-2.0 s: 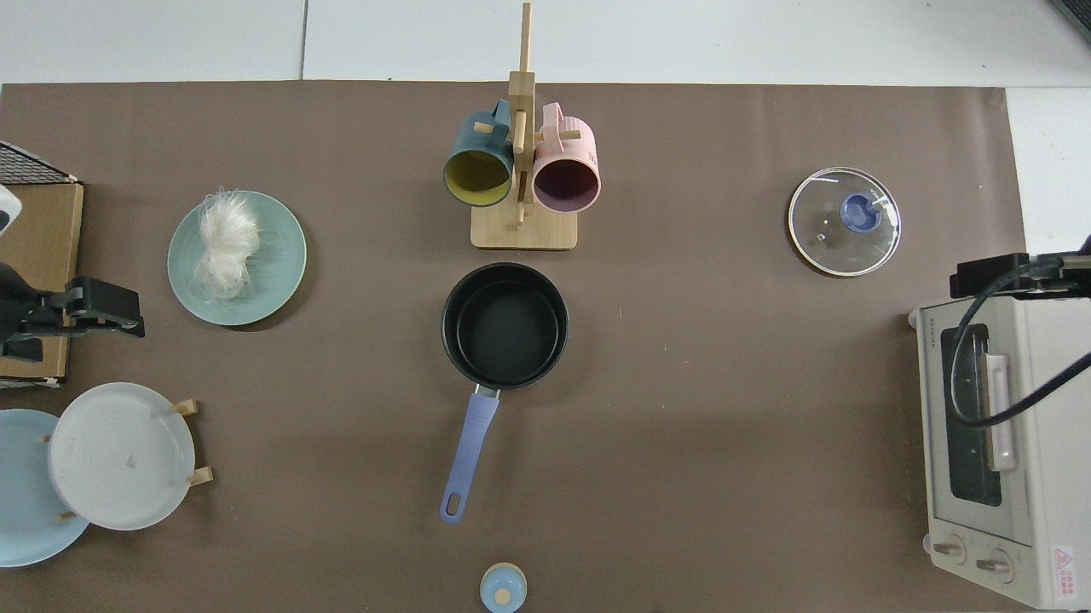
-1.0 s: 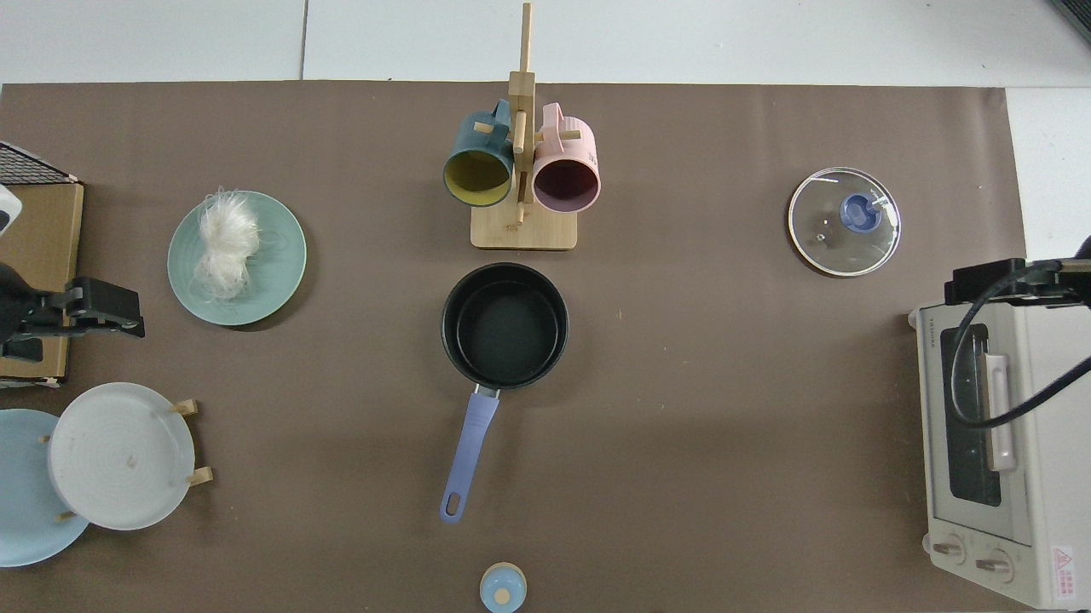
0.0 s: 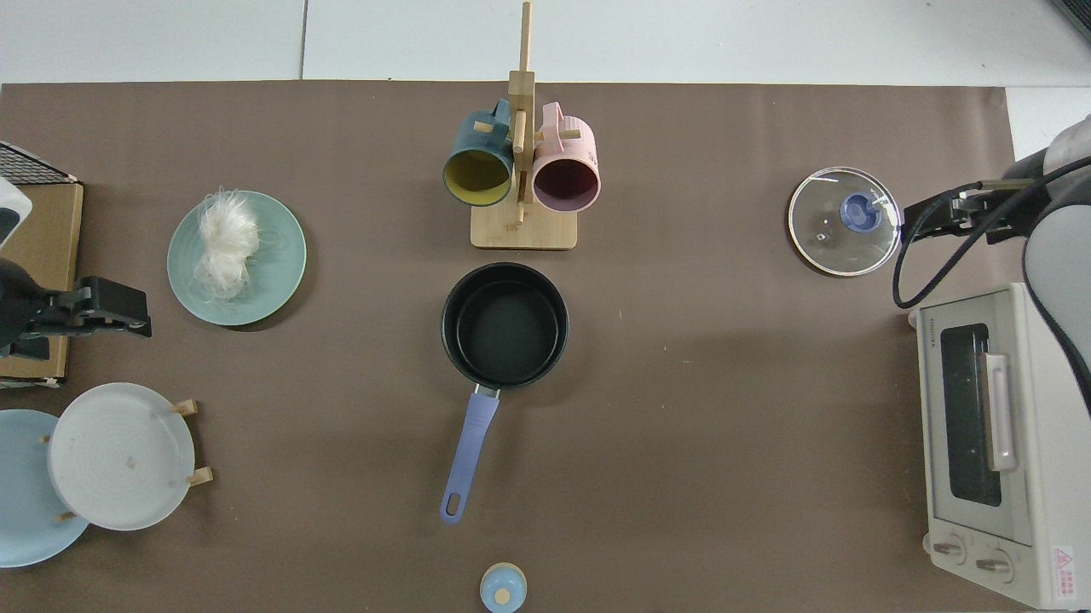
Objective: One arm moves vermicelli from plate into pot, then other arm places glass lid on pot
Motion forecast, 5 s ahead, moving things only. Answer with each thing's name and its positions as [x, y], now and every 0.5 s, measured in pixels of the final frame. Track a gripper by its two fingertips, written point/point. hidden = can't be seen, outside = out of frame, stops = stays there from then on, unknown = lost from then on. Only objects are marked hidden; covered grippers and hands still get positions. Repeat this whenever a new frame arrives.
white vermicelli bundle: [225, 245] [225, 245] [225, 245] [225, 245] [225, 245] [225, 245] [225, 245] [226, 238] [361, 281] [480, 329] [502, 343]
glass lid with blue knob: [844, 221] [844, 221] [844, 221] [844, 221] [844, 221] [844, 221] [837, 215] [837, 210] [855, 203] [862, 250] [857, 285]
left gripper: [150, 332]/[145, 298] [162, 325]/[155, 291] [142, 258]/[132, 228] [179, 219]/[170, 194] [222, 219]/[218, 197] [254, 232]/[252, 210] [261, 235]/[259, 214] [258, 225]/[256, 206] [399, 246]/[396, 227] [522, 295]/[518, 278] [543, 314]/[541, 297]
right gripper: [900, 238]/[905, 211] [885, 222]/[890, 195] [855, 211]/[858, 187] [840, 213]/[843, 188] [832, 221]/[835, 197] [835, 228]/[839, 206] [837, 215]/[840, 196] [834, 212]/[838, 193] [851, 210]/[855, 191] [857, 263]/[858, 244] [853, 302]/[855, 283]

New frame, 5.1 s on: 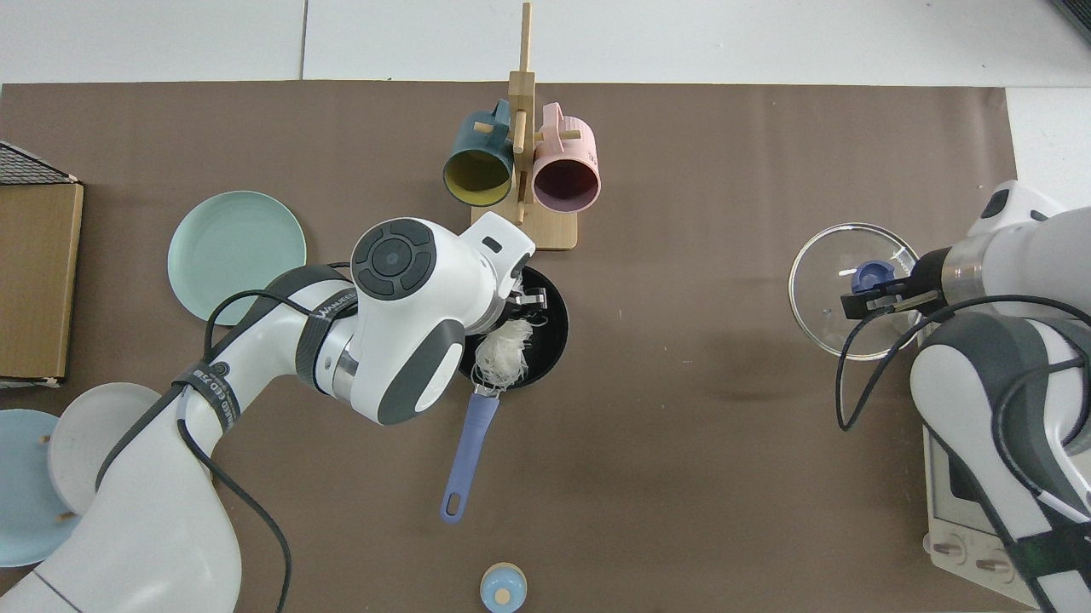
glass lid with blue knob: [856, 291] [856, 291] [854, 291] [812, 292] [710, 317] [592, 346] [509, 351] [506, 351] hidden hidden hidden
left gripper: [544, 317]/[542, 300] [541, 319]/[539, 296] [520, 300]/[516, 274] [469, 275]/[463, 251] [354, 262]/[351, 235] [226, 274]/[225, 243] [162, 305]/[160, 274] [158, 295]/[155, 265] [141, 263]/[136, 233] [126, 251]/[118, 219] [148, 301]/[141, 265]
right gripper: [852, 308]/[854, 289] [852, 308]/[854, 289] [850, 308]/[852, 289] [806, 306]/[807, 288] [696, 327]/[698, 308] [573, 354]/[575, 335] [494, 356]/[497, 337] [489, 345]/[492, 327] [481, 319]/[485, 301] stops

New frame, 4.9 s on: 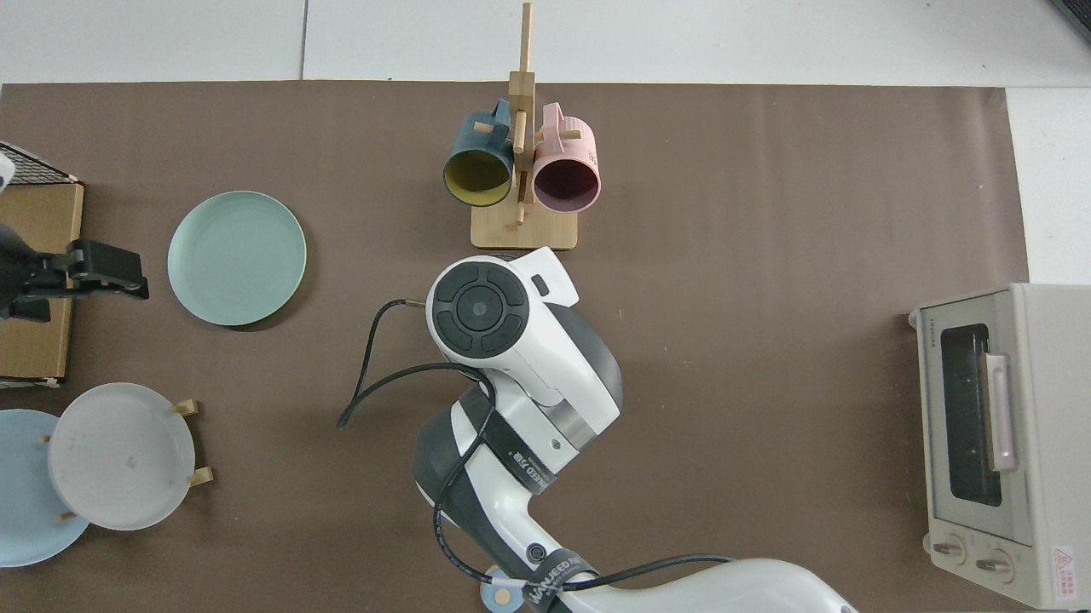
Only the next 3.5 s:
left gripper: [147, 296]/[140, 261] [152, 317]/[146, 279] stops
right gripper: [479, 327]/[482, 308] [485, 328]/[488, 310] [492, 332]/[495, 310] [490, 328]/[495, 298] [479, 279]/[486, 250] [555, 267]/[559, 238] [811, 266]/[809, 235] [907, 262]/[914, 230]

